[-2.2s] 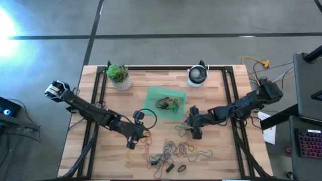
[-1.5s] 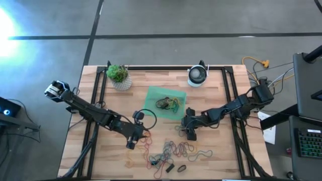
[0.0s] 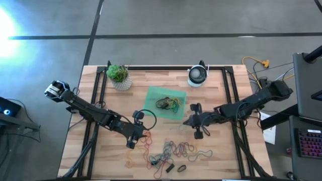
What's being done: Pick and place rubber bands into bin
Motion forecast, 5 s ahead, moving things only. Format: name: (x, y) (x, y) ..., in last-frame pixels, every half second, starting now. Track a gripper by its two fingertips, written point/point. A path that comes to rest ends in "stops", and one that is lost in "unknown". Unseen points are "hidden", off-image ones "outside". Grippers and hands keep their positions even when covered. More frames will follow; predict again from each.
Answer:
green rubber band: (180, 127) (176, 116) (172, 105) stops
yellow rubber band: (145, 135) (145, 135) (145, 135) (145, 135) (145, 135) (145, 135) (145, 135) (145, 135) (145, 136) (148, 126) (153, 109)
robot's left gripper: (149, 131)/(147, 135) (149, 131)/(148, 135) (148, 131)/(147, 135) (148, 128)/(147, 133) (144, 129)/(143, 133) (143, 130)/(143, 134) (143, 131)/(143, 135) (143, 131)/(143, 133) (144, 133)/(144, 133) (151, 126)/(151, 126) (157, 101)/(157, 101)
robot's right gripper: (183, 124)/(183, 124) (177, 104)/(177, 104) (175, 99)/(176, 99) (176, 103)/(177, 99) (178, 115)/(177, 111) (180, 124)/(179, 120) (182, 124)/(181, 121) stops

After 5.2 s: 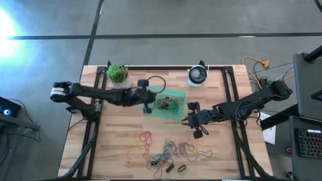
robot's left gripper: (156, 94)/(156, 94) (157, 94)/(157, 94) (157, 94)/(157, 96) (154, 111)/(153, 114) (153, 129)/(152, 132) stops
robot's right gripper: (182, 124)/(182, 122) (182, 124)/(182, 122) (183, 124)/(182, 122) (184, 124)/(184, 122) (182, 135)/(181, 133) (176, 144)/(175, 142) (173, 145)/(173, 143) stops

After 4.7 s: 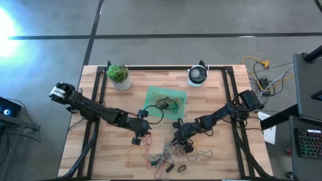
red rubber band: (178, 149) (178, 149) (178, 149) (177, 148) (176, 136) (175, 112) (168, 103) (166, 102) stops
robot's left gripper: (152, 129)/(151, 133) (151, 129)/(151, 133) (151, 129)/(151, 133) (151, 129)/(151, 133) (151, 129)/(151, 133) (151, 129)/(151, 133) (151, 129)/(151, 133) (151, 129)/(151, 133) (146, 130)/(145, 133) (137, 130)/(136, 133) (135, 133)/(135, 136)
robot's right gripper: (173, 144)/(172, 143) (173, 144)/(173, 143) (173, 143)/(173, 143) (172, 143)/(172, 143) (175, 139)/(175, 139) (175, 109)/(175, 109) (171, 96)/(171, 96) (171, 99)/(171, 96) (175, 119)/(173, 115) (177, 129)/(176, 126) (177, 129)/(176, 126)

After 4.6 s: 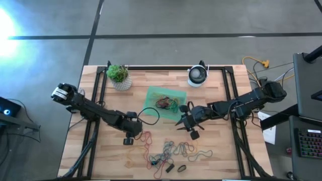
robot's left gripper: (136, 130)/(136, 134) (135, 133)/(135, 136) (136, 139)/(136, 142) (136, 138)/(136, 140) (137, 137)/(137, 137) (137, 127)/(137, 127) (136, 123)/(136, 123) (140, 121)/(140, 121) (145, 121)/(145, 121) (144, 135)/(144, 135) (144, 135)/(144, 135)

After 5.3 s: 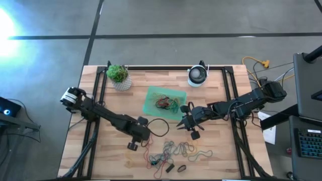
yellow rubber band: (139, 142) (139, 142) (139, 142) (139, 142) (139, 142) (139, 142) (139, 142) (141, 142) (141, 142) (143, 138) (149, 123)
robot's left gripper: (144, 137)/(143, 138) (144, 138)/(143, 141) (143, 140)/(142, 143) (143, 141)/(143, 141) (142, 139)/(142, 139) (144, 138)/(144, 138) (144, 138)/(144, 138) (148, 141)/(148, 141) (147, 138)/(147, 138) (149, 137)/(149, 137) (154, 119)/(154, 119)

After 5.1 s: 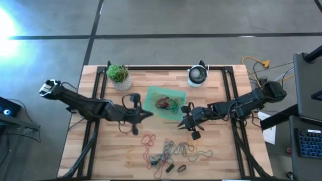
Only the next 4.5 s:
yellow rubber band: (150, 120) (156, 99) (160, 100) stops
red rubber band: (148, 140) (148, 140) (148, 140) (148, 140) (148, 140) (148, 140) (148, 140) (148, 140) (151, 130) (155, 106)
robot's left gripper: (153, 113)/(153, 113) (157, 92)/(157, 92) (161, 93)/(161, 94) (157, 97)/(157, 102) (150, 129)/(149, 133) (149, 137)/(148, 141) (150, 139)/(149, 143) (150, 138)/(150, 140) (151, 133)/(151, 133) (154, 103)/(154, 103)

